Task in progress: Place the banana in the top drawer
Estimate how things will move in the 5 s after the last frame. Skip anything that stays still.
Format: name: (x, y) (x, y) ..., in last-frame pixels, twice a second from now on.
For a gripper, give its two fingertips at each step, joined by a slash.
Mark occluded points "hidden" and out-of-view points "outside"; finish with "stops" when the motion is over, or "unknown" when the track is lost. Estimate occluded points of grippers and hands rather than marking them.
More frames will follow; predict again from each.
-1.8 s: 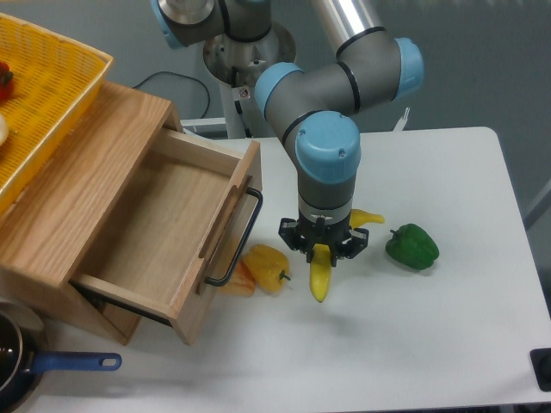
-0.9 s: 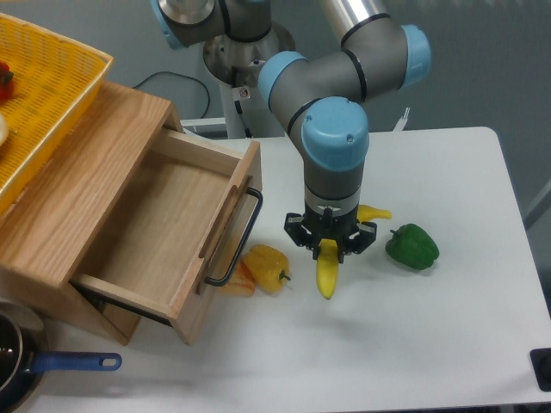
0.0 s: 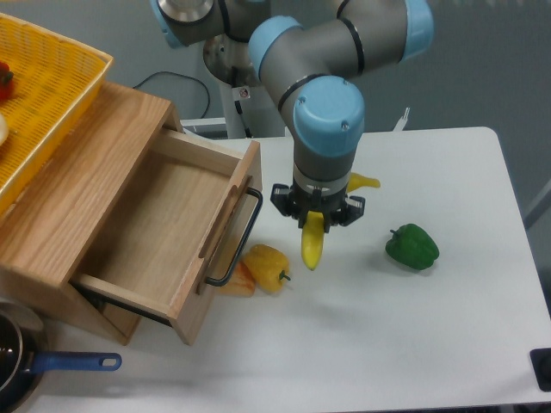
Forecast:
yellow banana: (325, 209) (318, 182) (307, 160) (287, 151) (267, 142) (239, 151) (220, 155) (204, 159) (194, 163) (185, 170) (182, 177)
gripper: (321, 227)/(307, 225) (327, 206)/(312, 203) (301, 175)/(286, 172) (282, 161)/(267, 159) (263, 163)/(247, 161) (234, 172)/(217, 170) (210, 181)/(193, 179) (200, 181)/(183, 179) (192, 187)/(174, 187) (180, 194)/(163, 193) (180, 199)/(162, 199)

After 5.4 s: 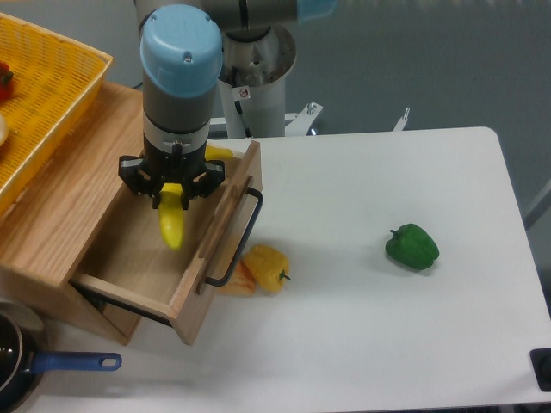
yellow banana: (182, 182) (182, 188) (181, 191) (179, 196) (176, 199) (174, 200) (172, 201) (171, 203) (170, 204) stops
gripper: (179, 205)/(162, 204) (180, 210)/(162, 210) (179, 212)/(162, 212) (176, 217)/(159, 217) (173, 220)/(155, 220) (172, 221)/(153, 220) (172, 221)/(152, 220) (171, 223)/(150, 222) stops

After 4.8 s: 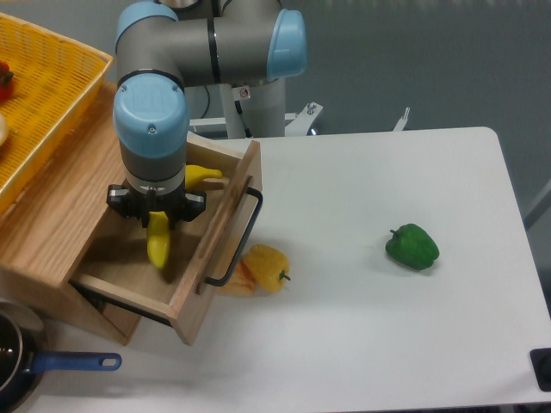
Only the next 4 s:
gripper: (173, 223)/(145, 222) (175, 222)/(145, 221) (179, 221)/(144, 219) (177, 216)/(142, 214) (181, 211)/(145, 209) (184, 207)/(153, 205) (213, 197)/(164, 192) (241, 186)/(181, 180) (274, 177)/(215, 165)

